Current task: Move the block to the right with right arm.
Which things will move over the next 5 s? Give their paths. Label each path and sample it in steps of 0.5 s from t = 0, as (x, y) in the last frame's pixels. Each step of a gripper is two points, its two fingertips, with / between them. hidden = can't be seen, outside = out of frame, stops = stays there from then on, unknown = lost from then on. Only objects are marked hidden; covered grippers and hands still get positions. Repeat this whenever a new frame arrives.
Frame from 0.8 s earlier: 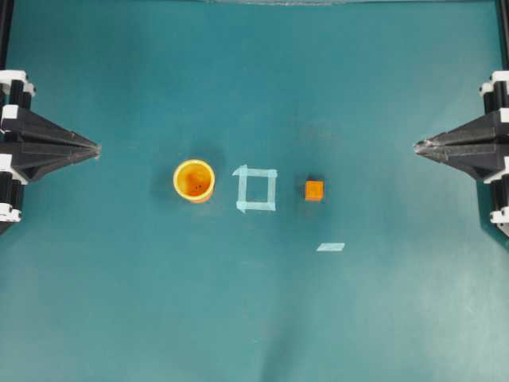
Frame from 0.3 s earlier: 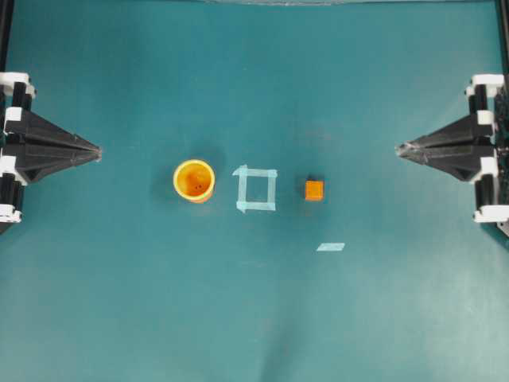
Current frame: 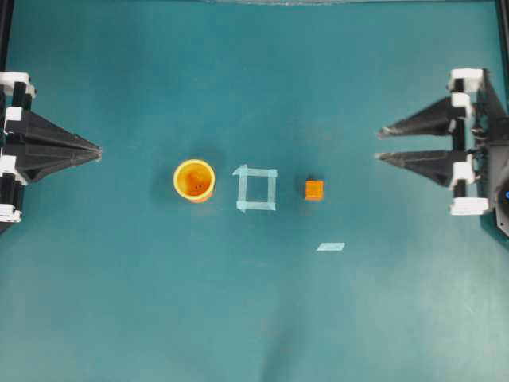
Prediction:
robot's right gripper: (385, 169)/(384, 120) (321, 186)/(323, 137) (306, 200)/(308, 157) (310, 210)/(313, 169) (308, 213)/(312, 173) (310, 213)/(314, 173) (304, 213)/(305, 171) (293, 212)/(293, 167) (315, 211)/(315, 167) (318, 204)/(319, 161) (317, 201)/(319, 167)

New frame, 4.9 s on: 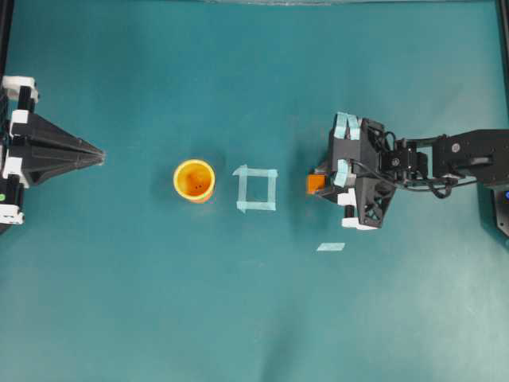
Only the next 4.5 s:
orange block: (316, 184) (327, 177) (357, 170) (416, 162) (467, 161) (490, 161) (505, 163) stops
robot's right gripper: (316, 201)/(318, 165) (317, 199)/(318, 163) (351, 188)/(351, 147) (422, 181)/(421, 138) (471, 182)/(469, 138) (495, 182)/(492, 137) outside outside stops

